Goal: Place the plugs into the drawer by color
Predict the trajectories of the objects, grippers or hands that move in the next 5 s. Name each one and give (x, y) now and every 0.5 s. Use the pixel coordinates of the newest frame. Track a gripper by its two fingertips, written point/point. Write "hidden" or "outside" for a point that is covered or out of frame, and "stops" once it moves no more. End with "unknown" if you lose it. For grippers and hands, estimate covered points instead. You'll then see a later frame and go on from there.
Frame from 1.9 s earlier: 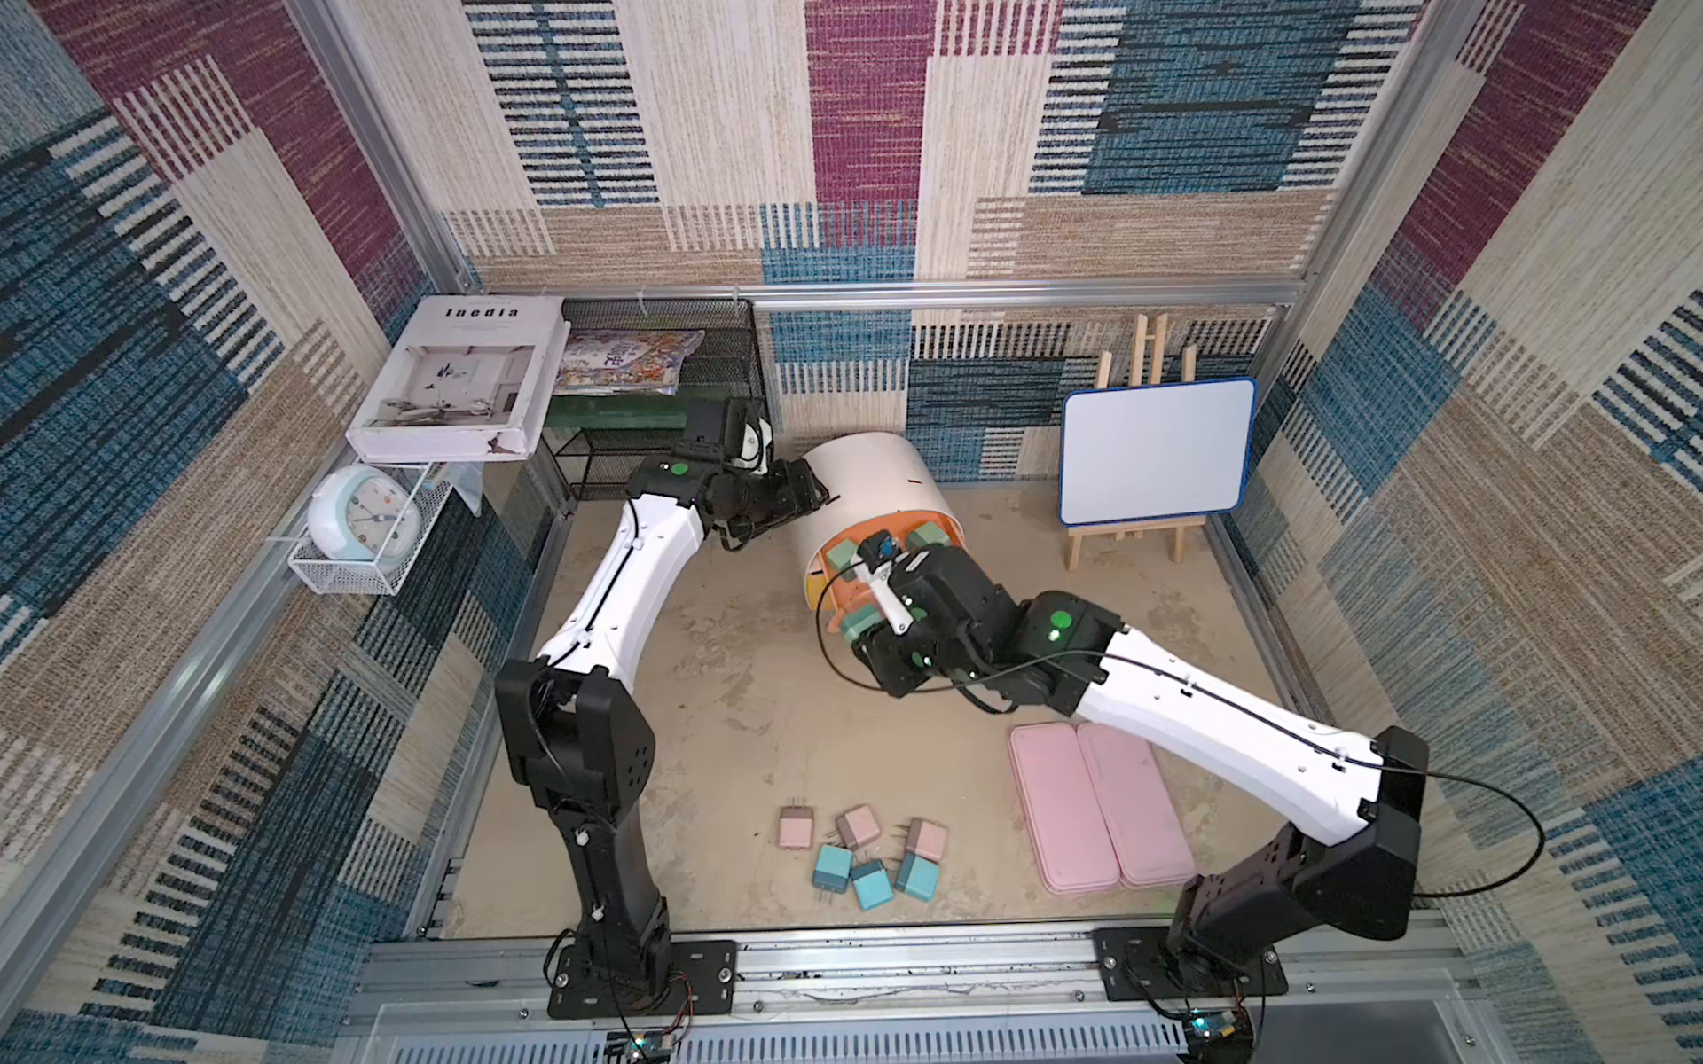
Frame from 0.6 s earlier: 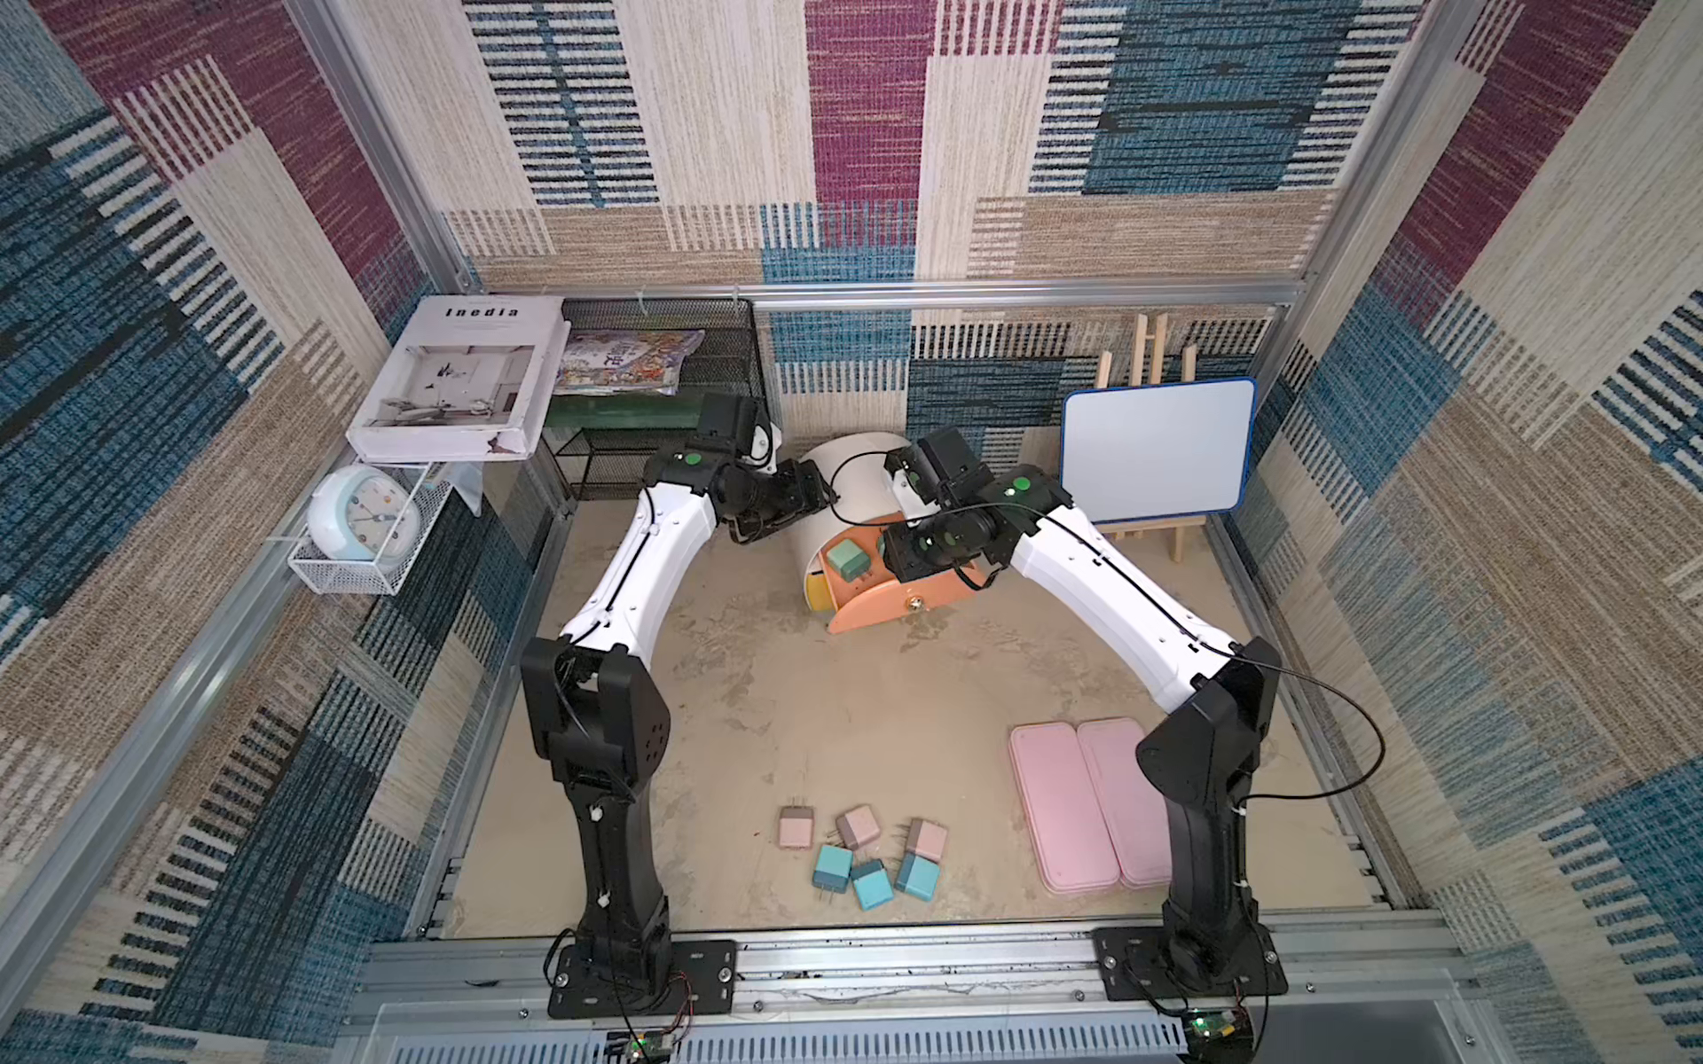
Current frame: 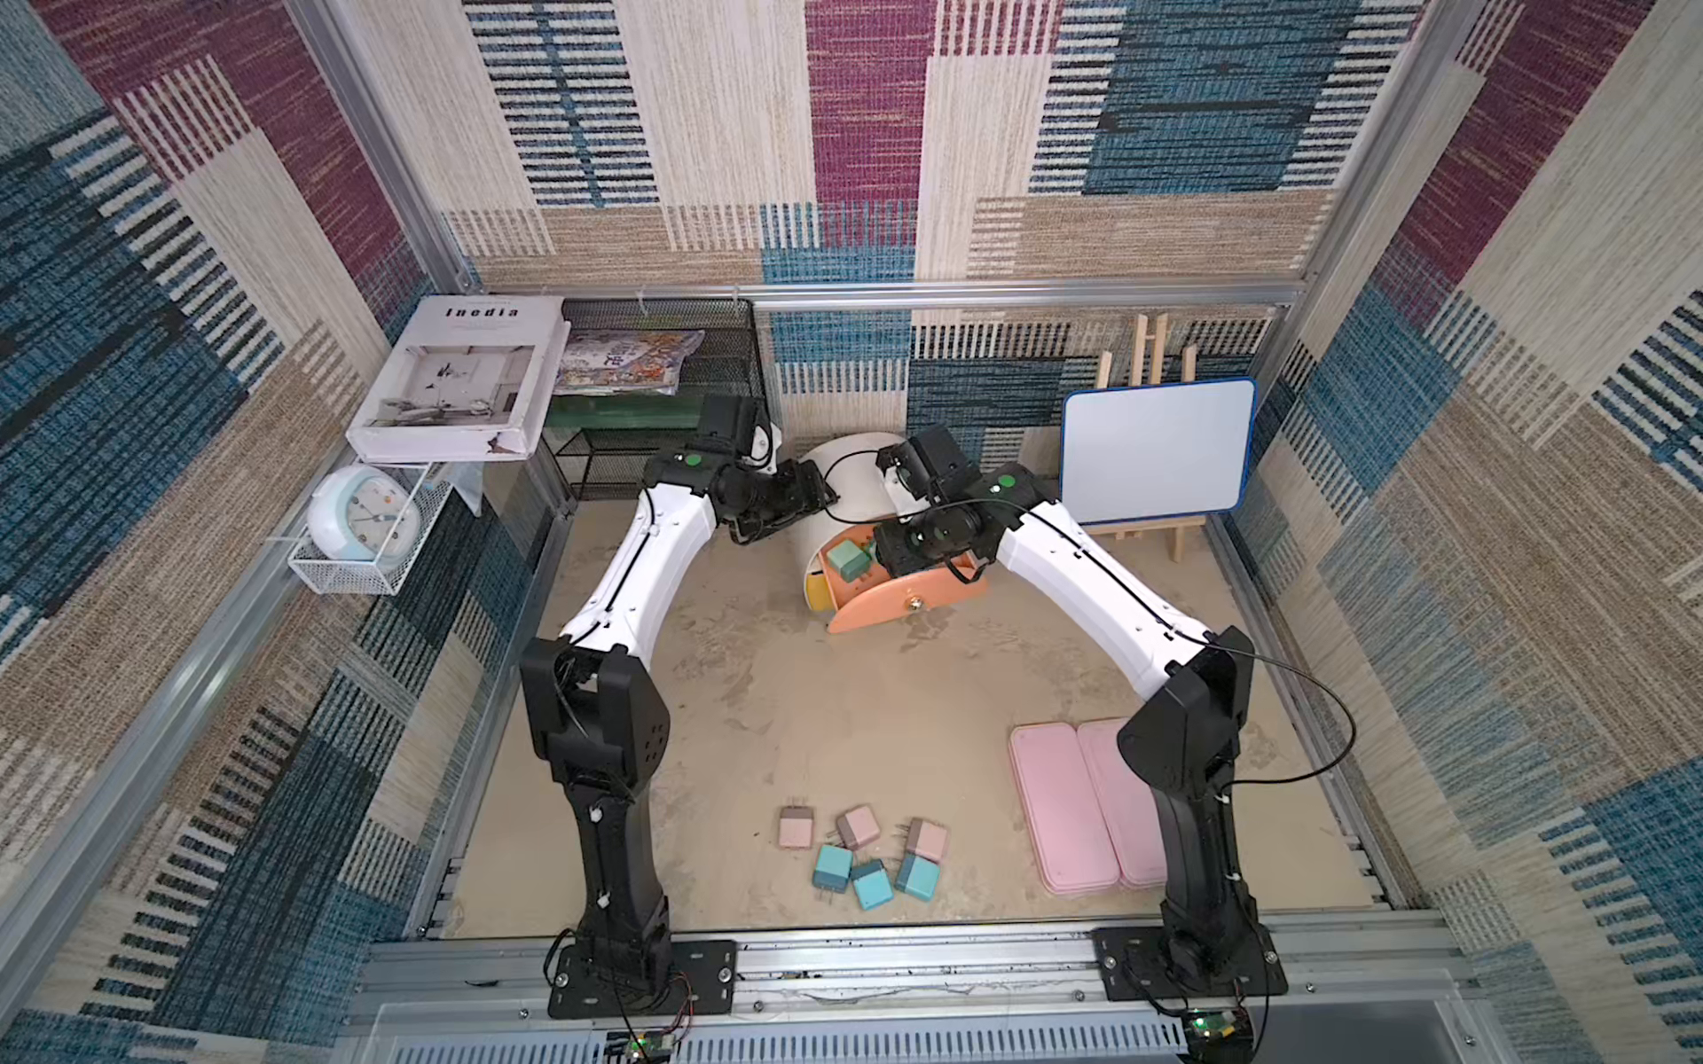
orange drawer: (899, 572) (899, 572) (899, 572) (899, 572) (899, 572) (895, 562) (887, 547) stops
left gripper: (835, 500)/(827, 481) (850, 467)/(849, 447) (861, 449)/(864, 427) (866, 453)/(868, 432) (866, 456)/(869, 435) (866, 458)/(869, 438) (868, 458)/(870, 439) (861, 465)/(863, 446) (846, 485)/(845, 464) (835, 503)/(833, 484) (844, 491)/(839, 471)
right gripper: (878, 561)/(878, 529) (900, 601)/(905, 579) (909, 632)/(917, 617) (898, 650)/(906, 638) (889, 646)/(897, 635) (878, 614)/(886, 604) (867, 583)/(875, 572) (869, 577)/(878, 565) (888, 602)/(897, 588) (905, 617)/(915, 601) (897, 598)/(909, 582)

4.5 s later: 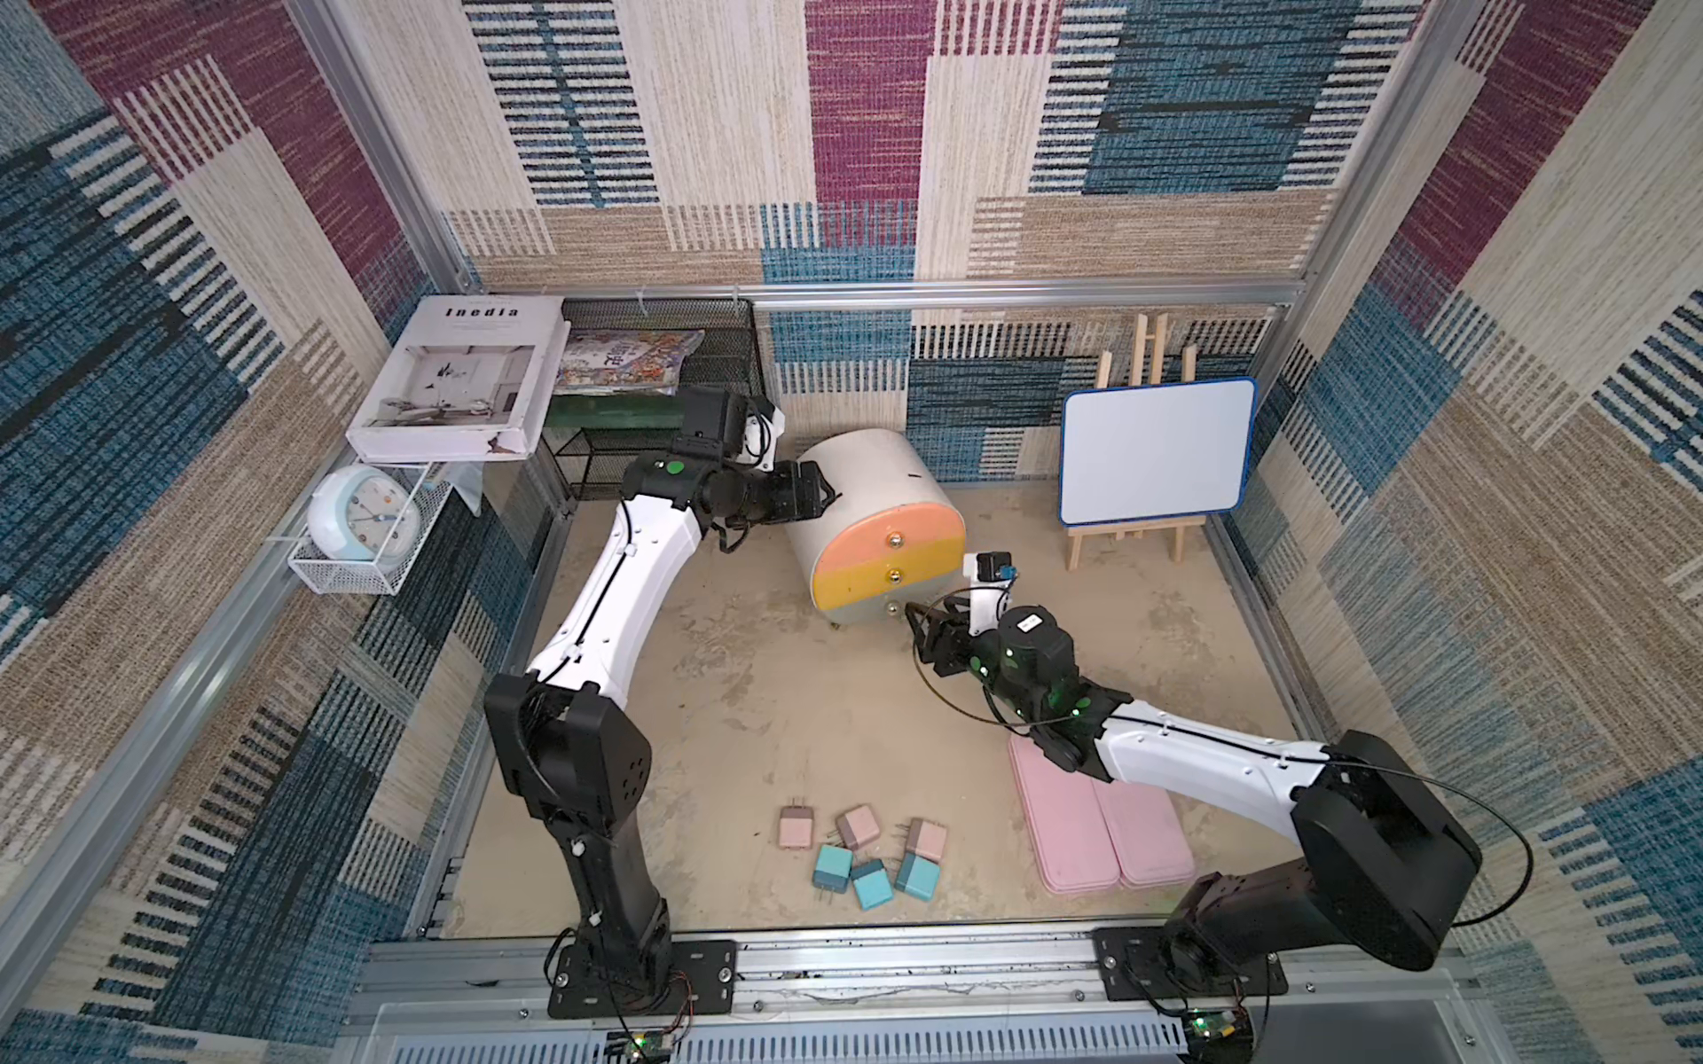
right gripper: (905, 617)/(915, 601) (897, 598)/(909, 582) (891, 582)/(905, 567) (888, 575)/(901, 563) (891, 575)/(904, 563) (886, 570)/(899, 560) (876, 558)/(888, 552) (878, 552)/(886, 546) (886, 552)/(894, 547) (894, 561)/(902, 556) (901, 582)/(909, 577)

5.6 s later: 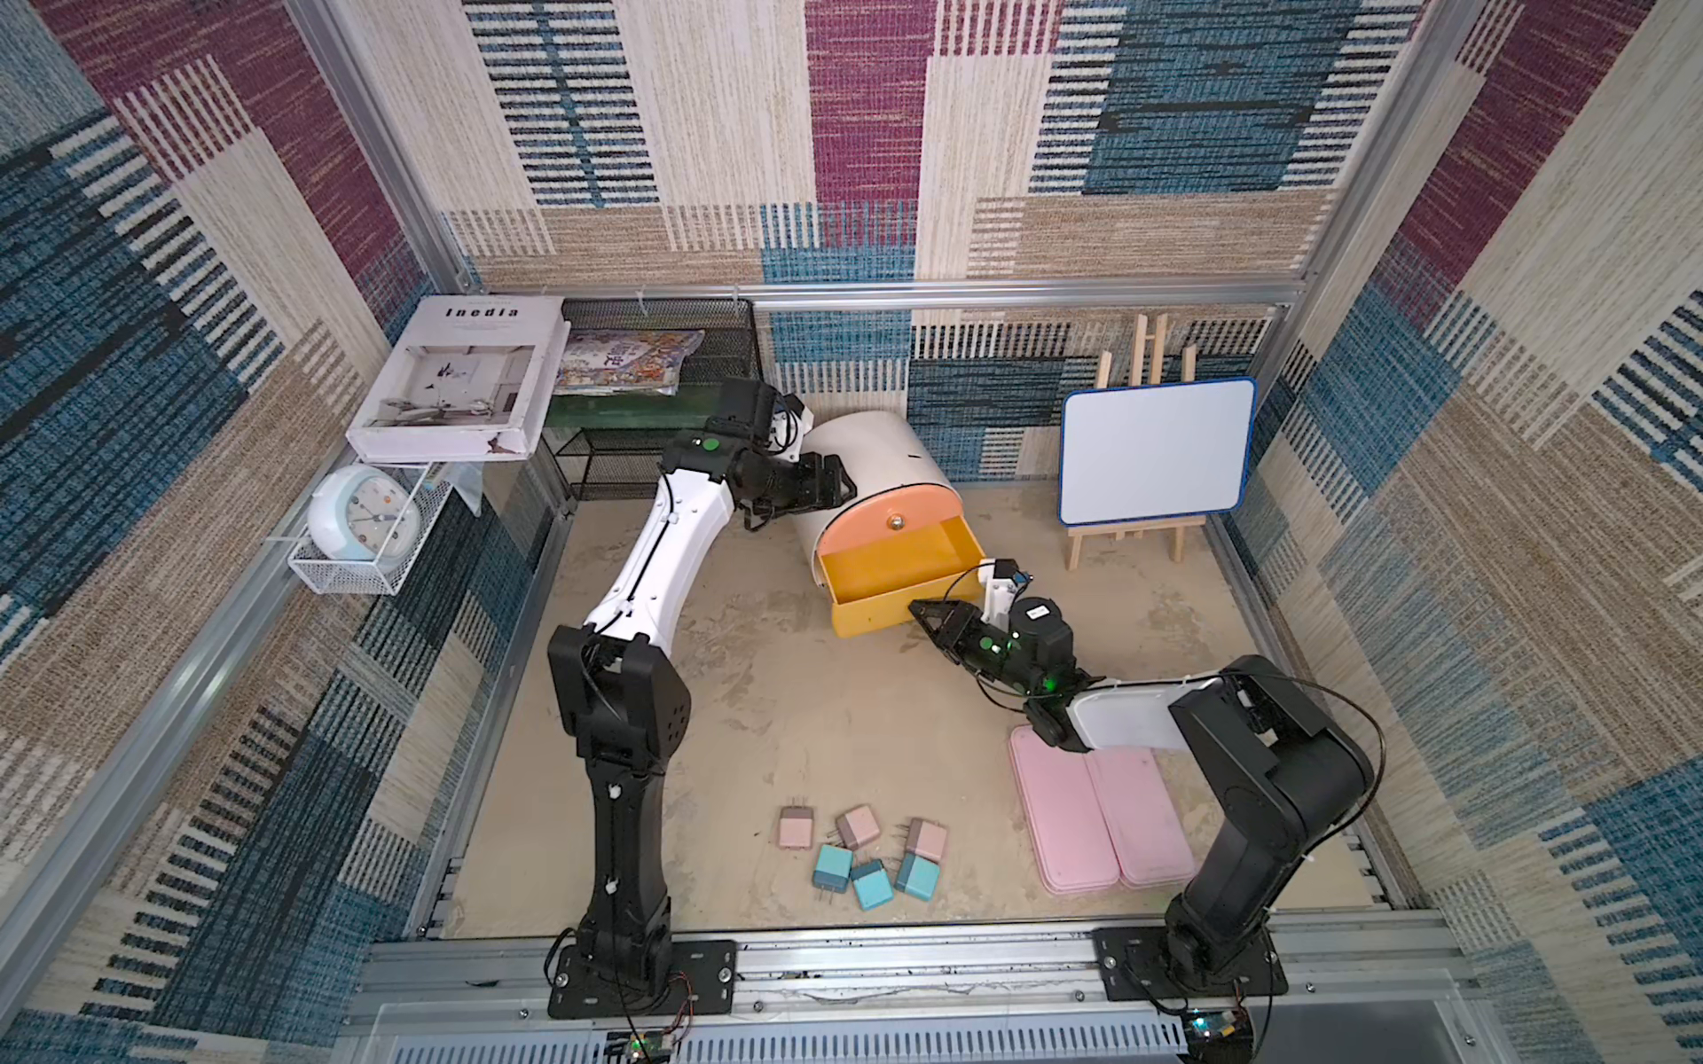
left gripper: (857, 495)/(849, 473) (859, 499)/(851, 481) (850, 537)/(856, 511) (842, 536)/(850, 509) (843, 529)/(851, 503) stops
right gripper: (910, 606)/(918, 601) (912, 621)/(925, 608) (915, 639)/(931, 623) (913, 643)/(931, 627) (889, 686)/(907, 668) (907, 789)/(920, 760) (915, 861)/(925, 825) (897, 849)/(913, 816) (918, 835)/(931, 805) stops

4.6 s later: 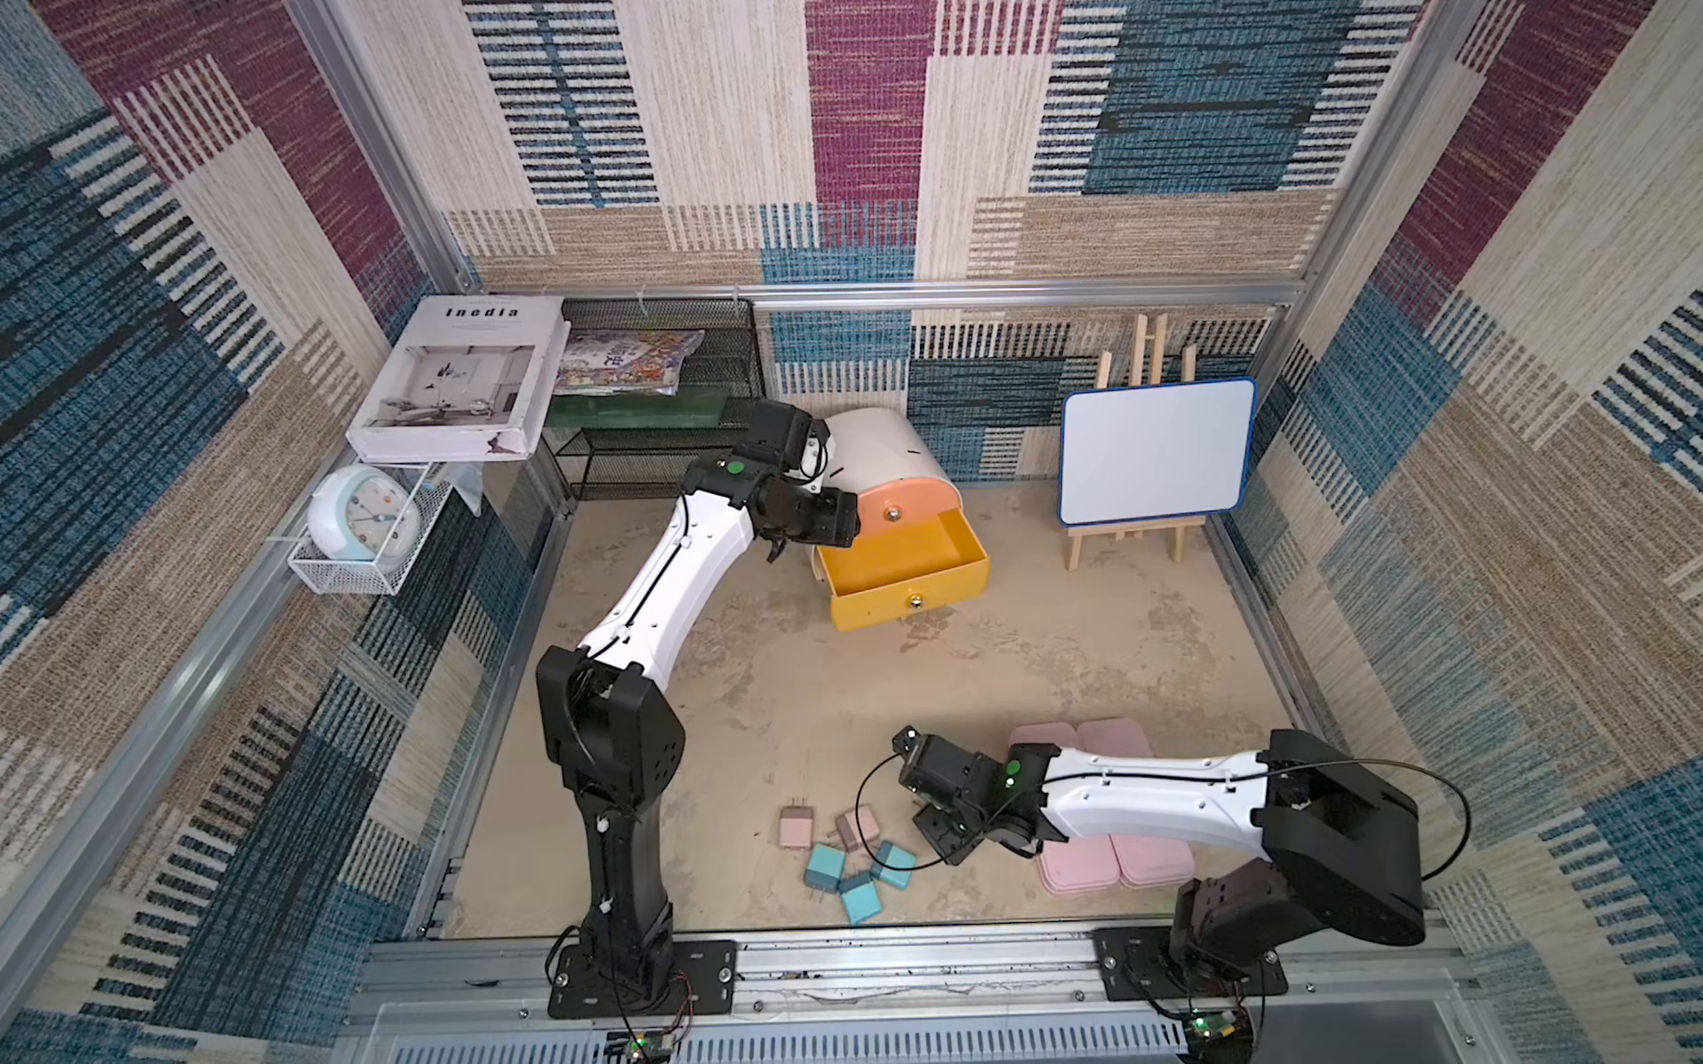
left gripper: (854, 535)/(857, 508) (856, 532)/(859, 506) (857, 529)/(860, 503) (862, 492)/(862, 468) stops
right gripper: (915, 833)/(931, 806) (909, 826)/(925, 802) (910, 825)/(923, 801) (923, 726)/(939, 700) (950, 575)/(955, 545) (940, 561)/(946, 532) (942, 566)/(947, 536) (912, 684)/(929, 656) (881, 782)/(907, 755) (863, 809)/(887, 781) (845, 835)/(866, 806)

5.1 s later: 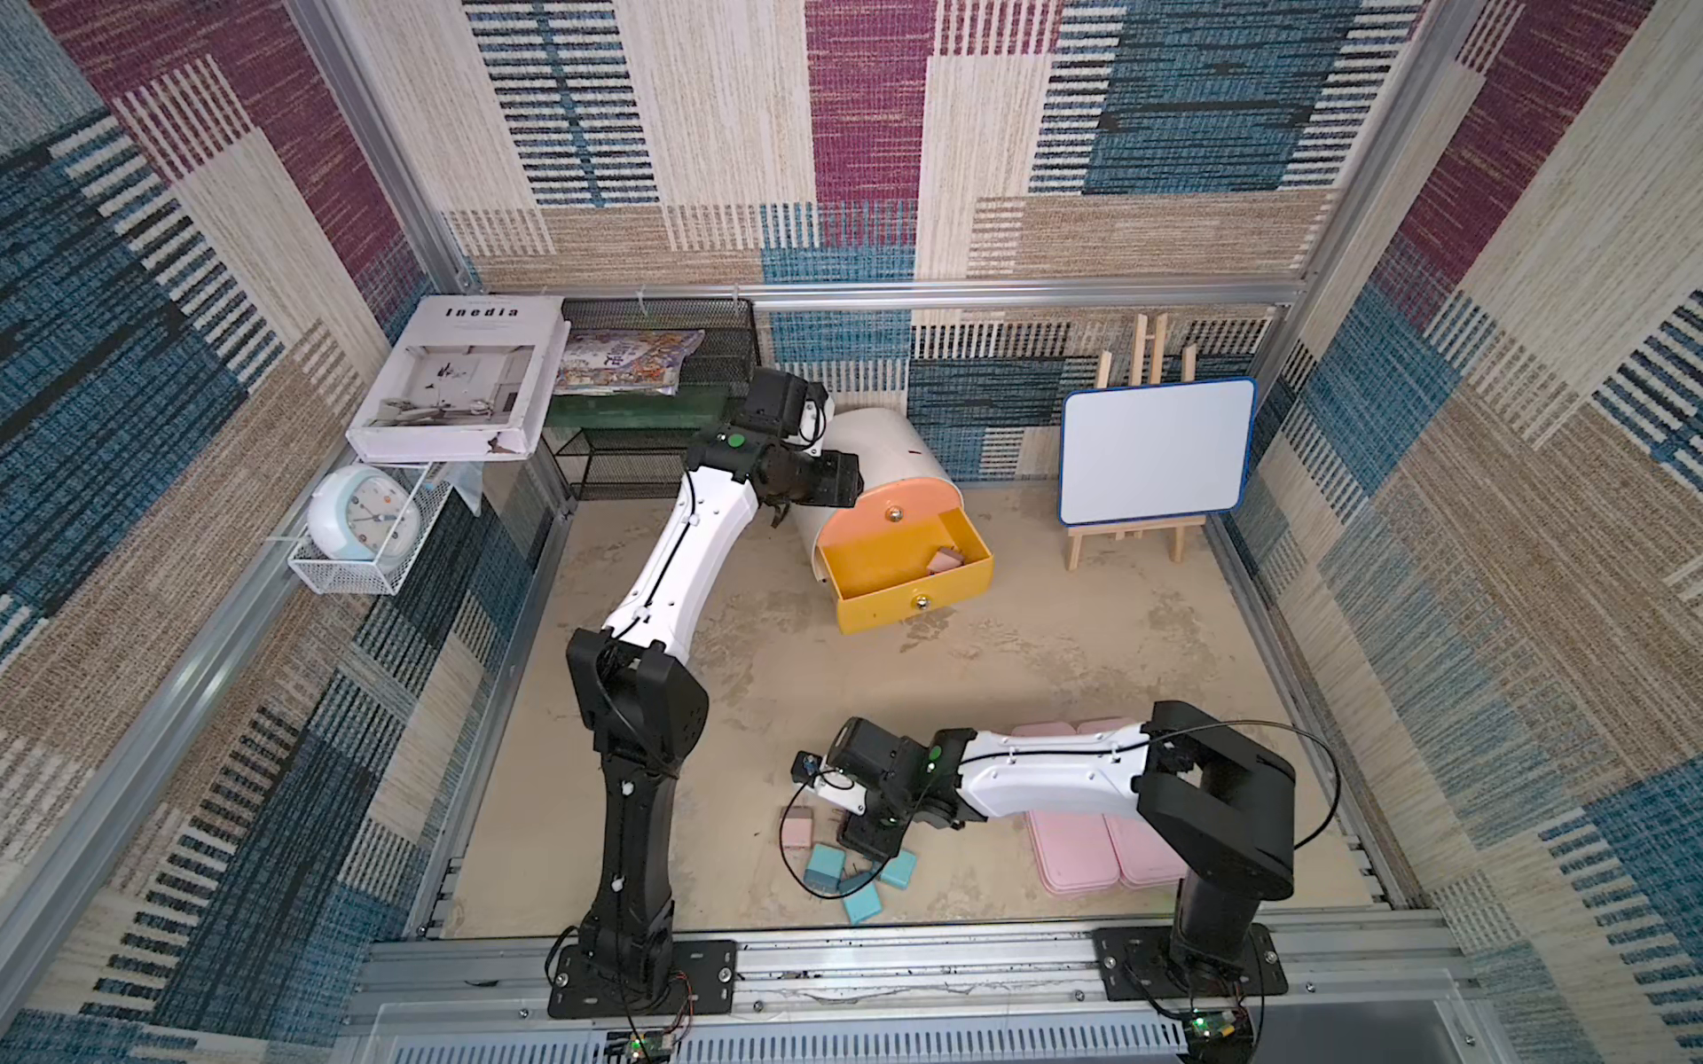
right gripper: (841, 841)/(862, 811) (869, 747)/(883, 717) (898, 654)/(905, 623) (926, 561)/(926, 529) (917, 570)/(916, 538) (917, 569)/(915, 537) (883, 637)/(888, 606) (788, 819)/(812, 793) (787, 845)/(802, 813) (789, 847)/(801, 814) (790, 825)/(803, 793)

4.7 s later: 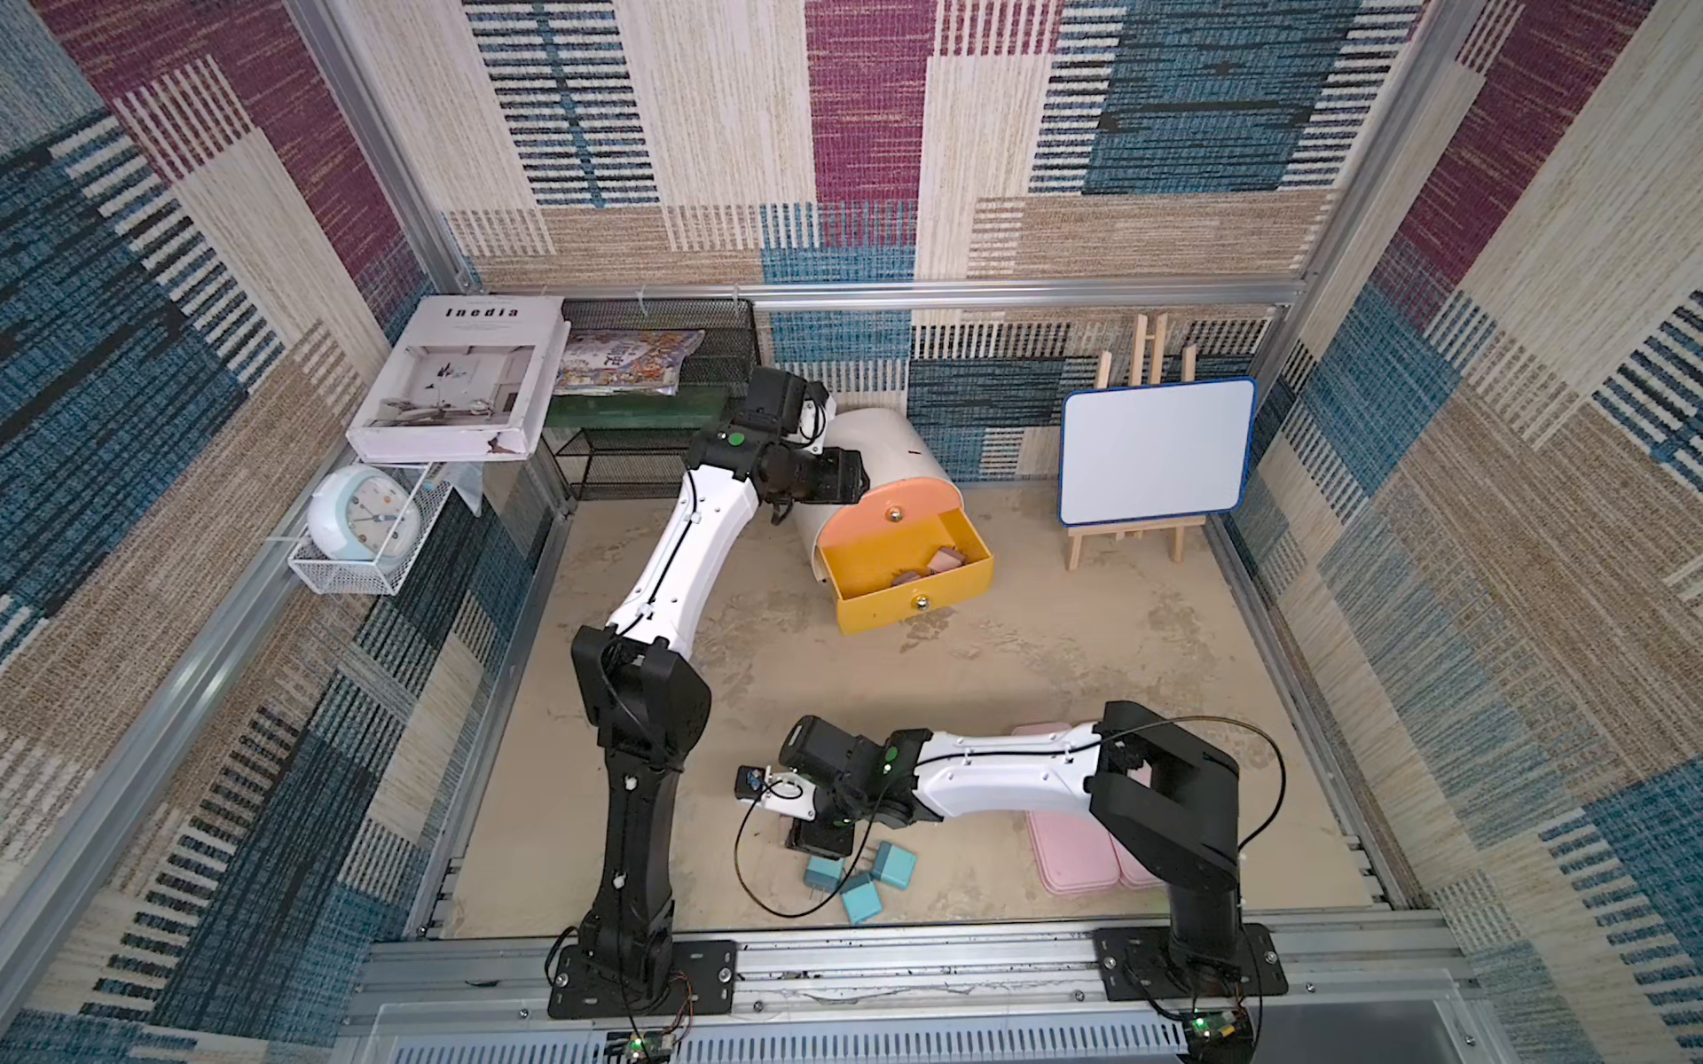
pink plug: (796, 827) (796, 793) (817, 710) (863, 591) (860, 562) (850, 561) (859, 572) hidden hidden hidden hidden
right gripper: (790, 846)/(801, 814) (790, 810)/(804, 778) (812, 726)/(827, 697) (858, 606)/(868, 575) (853, 576)/(865, 546) (843, 572)/(858, 545) (854, 583)/(867, 554) (846, 587)/(859, 558) (839, 588)/(855, 559) (837, 583)/(856, 553) (857, 593)/(877, 564)

